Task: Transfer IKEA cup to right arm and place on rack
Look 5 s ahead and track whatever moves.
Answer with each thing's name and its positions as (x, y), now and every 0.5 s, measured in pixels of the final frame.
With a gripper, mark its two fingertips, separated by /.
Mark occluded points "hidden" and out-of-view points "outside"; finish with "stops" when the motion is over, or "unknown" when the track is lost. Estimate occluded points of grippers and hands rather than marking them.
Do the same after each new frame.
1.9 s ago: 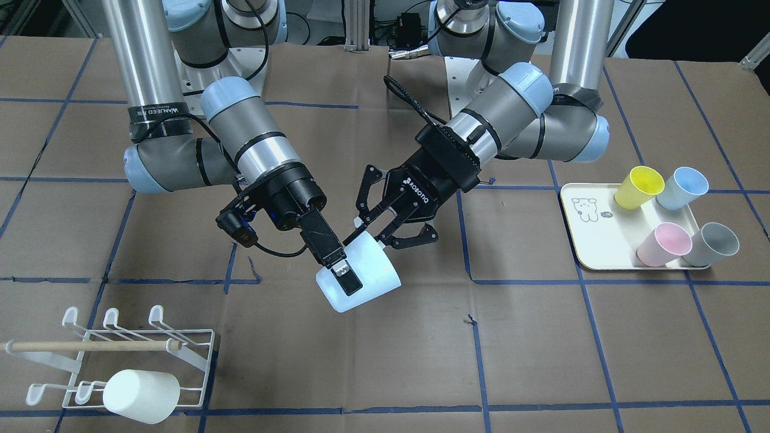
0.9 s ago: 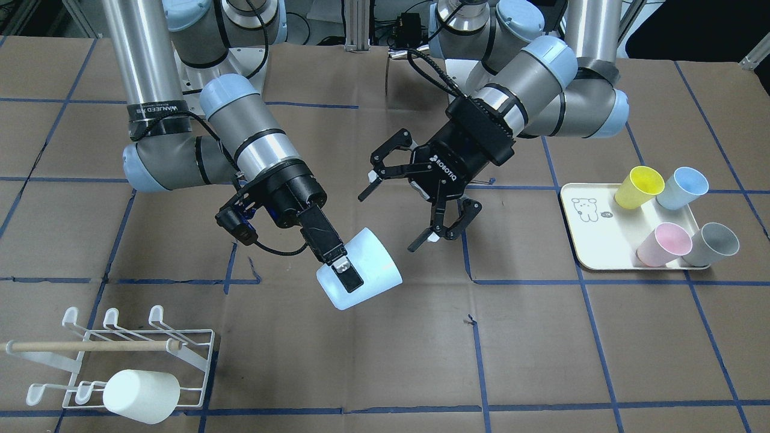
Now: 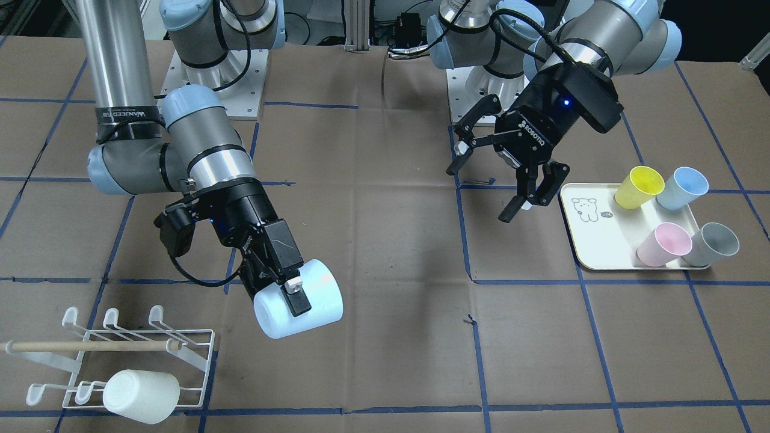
pale blue cup: (298, 300) (193, 330) (88, 361) (31, 379) (4, 393) (4, 404) (10, 404) (18, 400) (28, 398) (38, 399) (49, 399)
robot's left gripper: (500, 220)/(452, 178) (552, 232)/(503, 216) (572, 201)/(517, 200) (565, 194)/(505, 195) (565, 195)/(508, 195) (566, 189)/(510, 191) (563, 184)/(508, 186) stops
robot's right gripper: (306, 311)/(293, 324) (229, 339)/(192, 357) (124, 369)/(68, 382) (33, 394)/outside outside (4, 431)/outside (17, 427)/outside (30, 420)/outside (33, 420)/outside (35, 420)/outside (44, 414)/outside

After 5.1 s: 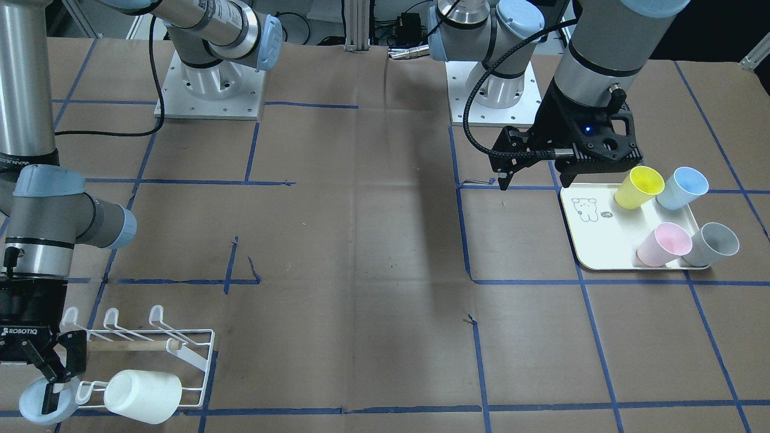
robot's right gripper: (44, 413)/outside (26, 408)/outside (26, 372)/outside (99, 308)/(14, 307) (150, 234)/(77, 235) (218, 175)/(158, 176) (237, 135)/(180, 134) (229, 106)/(170, 104) (224, 107)/(164, 103) (225, 115)/(166, 112) (224, 116)/(164, 113)

